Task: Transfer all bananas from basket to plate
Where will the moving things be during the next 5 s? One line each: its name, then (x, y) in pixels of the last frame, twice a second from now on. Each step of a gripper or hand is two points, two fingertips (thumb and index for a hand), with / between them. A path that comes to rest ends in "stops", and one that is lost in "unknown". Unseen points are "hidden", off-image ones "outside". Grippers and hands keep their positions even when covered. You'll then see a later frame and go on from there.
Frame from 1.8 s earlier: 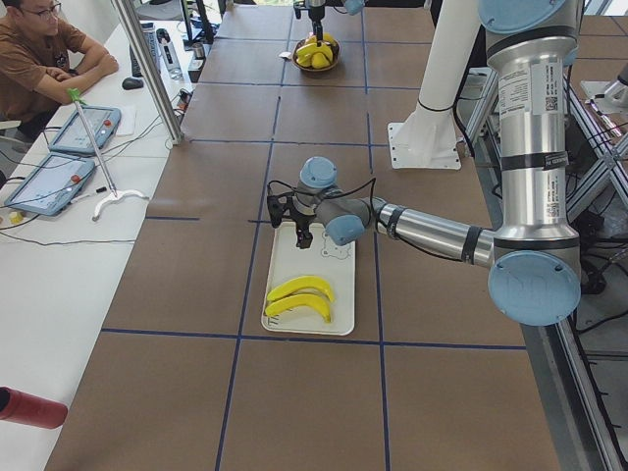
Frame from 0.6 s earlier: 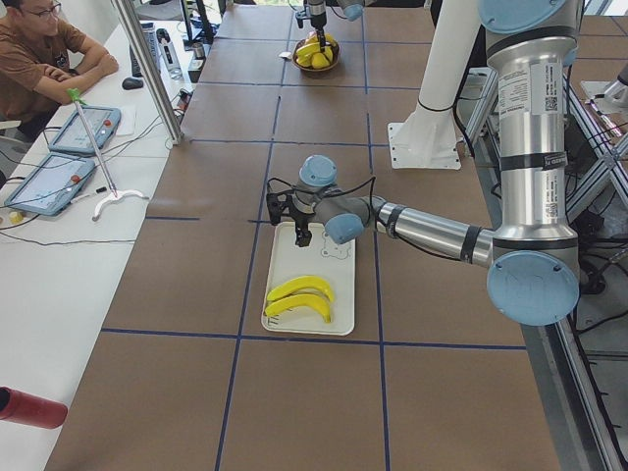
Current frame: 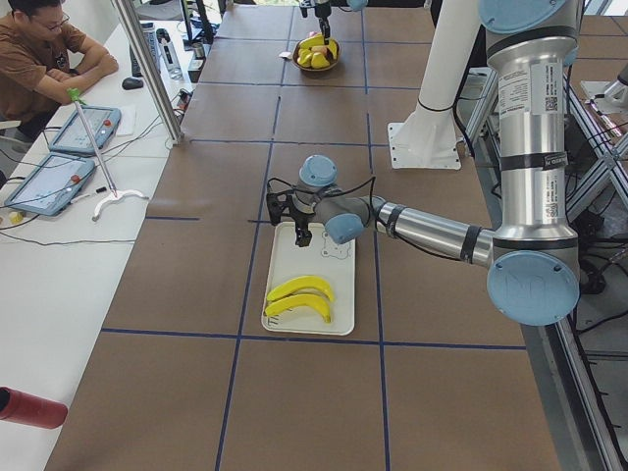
yellow banana: (317, 43) (314, 30) (316, 47) (318, 69) (322, 84) (330, 86) hidden hidden hidden hidden hidden
hand on the left: (67, 73)/(74, 79) (67, 72)/(74, 78) (70, 62)/(77, 68) (74, 51)/(81, 56) stops
robot's left gripper: (298, 243)/(292, 217) (293, 232)/(288, 206) (280, 177)/(273, 152) (287, 129)/(279, 104) (302, 107)/(296, 82) (314, 97)/(308, 71) (319, 94)/(314, 70) (325, 94)/(320, 72) (325, 88)/(322, 77) (320, 95)/(318, 83) (303, 138)/(300, 127)
robot's right gripper: (326, 44)/(325, 40) (325, 32)/(323, 29) (311, 46)/(309, 43) (316, 69)/(315, 66) (331, 83)/(329, 81) (337, 87)/(334, 84) (339, 87)/(336, 85) (339, 87)/(336, 85) (339, 86)/(336, 84) (341, 78)/(335, 76) (336, 68)/(332, 66)

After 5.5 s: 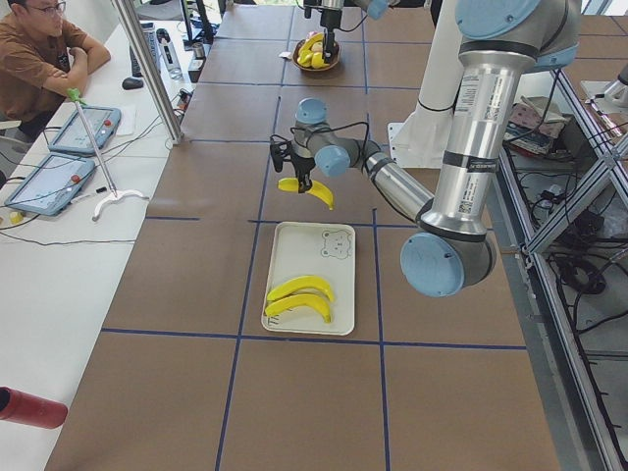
yellow banana: (307, 190) (307, 220) (306, 249) (305, 258) stops
robot's left gripper: (301, 192)/(298, 182) (304, 234)/(301, 225) (301, 251)/(298, 241) (301, 249)/(295, 228) (301, 220)/(296, 197) (298, 195)/(293, 173) (297, 190)/(292, 168) stops
robot's right gripper: (326, 64)/(324, 60) (321, 61)/(320, 56) (319, 60)/(319, 55) (316, 54)/(316, 48) (318, 49)/(316, 41) (318, 35)/(315, 25) (322, 31)/(319, 22) (328, 34)/(325, 26) (324, 38)/(321, 29) (323, 39)/(321, 31) (324, 41)/(322, 34)

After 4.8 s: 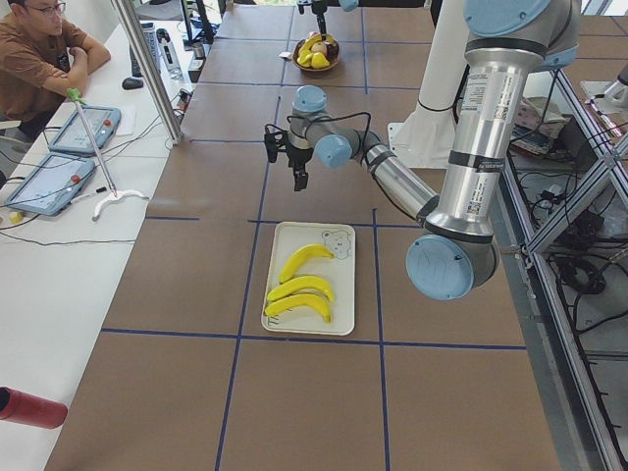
yellow banana: (315, 42) (314, 43) (313, 40) (308, 28) (306, 30) (309, 59) (312, 88) (317, 96) stops
robot's left gripper: (297, 190)/(291, 168) (297, 190)/(291, 168) (297, 190)/(291, 168) (297, 191)/(291, 169) (295, 185)/(290, 163) (297, 155)/(291, 132) (298, 133)/(289, 109) (301, 118)/(291, 94) (309, 109)/(300, 85) (315, 110)/(305, 87) (315, 106)/(308, 89)
robot's right gripper: (324, 40)/(321, 33) (325, 42)/(323, 36) (324, 38)/(322, 35) (322, 20)/(321, 18) (306, 21)/(305, 19) (305, 61)/(305, 59) (319, 88)/(319, 86) (330, 95)/(330, 93) stops

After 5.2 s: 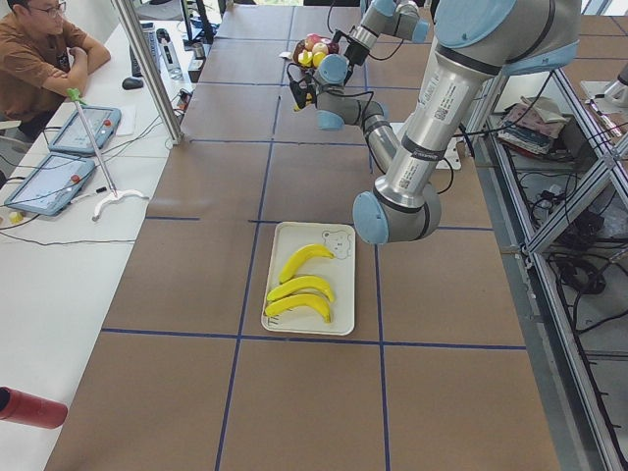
yellow banana: (318, 97) (310, 110) (303, 123) (296, 167) (298, 197) (300, 226) (302, 238) stops
robot's left gripper: (314, 105)/(309, 91) (311, 103)/(307, 95) (301, 123)/(298, 115) (290, 169)/(287, 161) (293, 215)/(291, 208) (294, 234)/(292, 226) (294, 241)/(289, 225) (291, 232)/(285, 209) (264, 250)/(266, 226) (245, 282)/(254, 254) (258, 333)/(266, 299)
robot's right gripper: (332, 95)/(331, 93) (336, 89)/(334, 87) (339, 79)/(337, 77) (338, 75)/(335, 73) (337, 75)/(335, 73) (337, 75)/(334, 73) (336, 75)/(334, 73) (329, 73)/(327, 67) (312, 57)/(310, 44) (292, 23)/(289, 13) (289, 2)/outside

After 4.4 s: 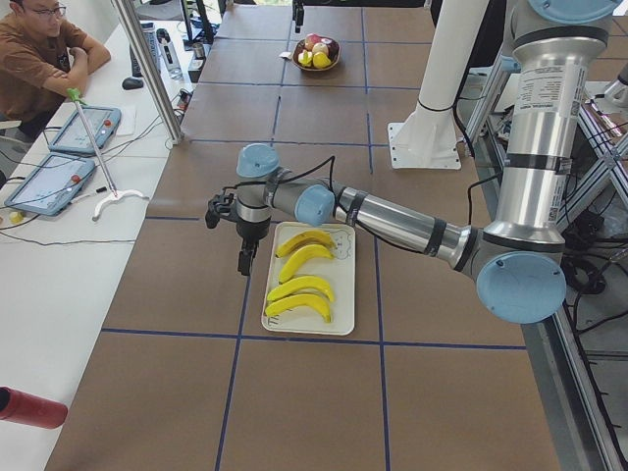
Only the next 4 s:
robot's left gripper: (246, 274)/(255, 248) (252, 316)/(262, 284) (274, 363)/(280, 325) (276, 355)/(280, 318) (277, 345)/(279, 308) stops
robot's right gripper: (297, 32)/(294, 21) (287, 4)/outside (294, 4)/outside (297, 3)/outside (299, 1)/outside outside outside stops

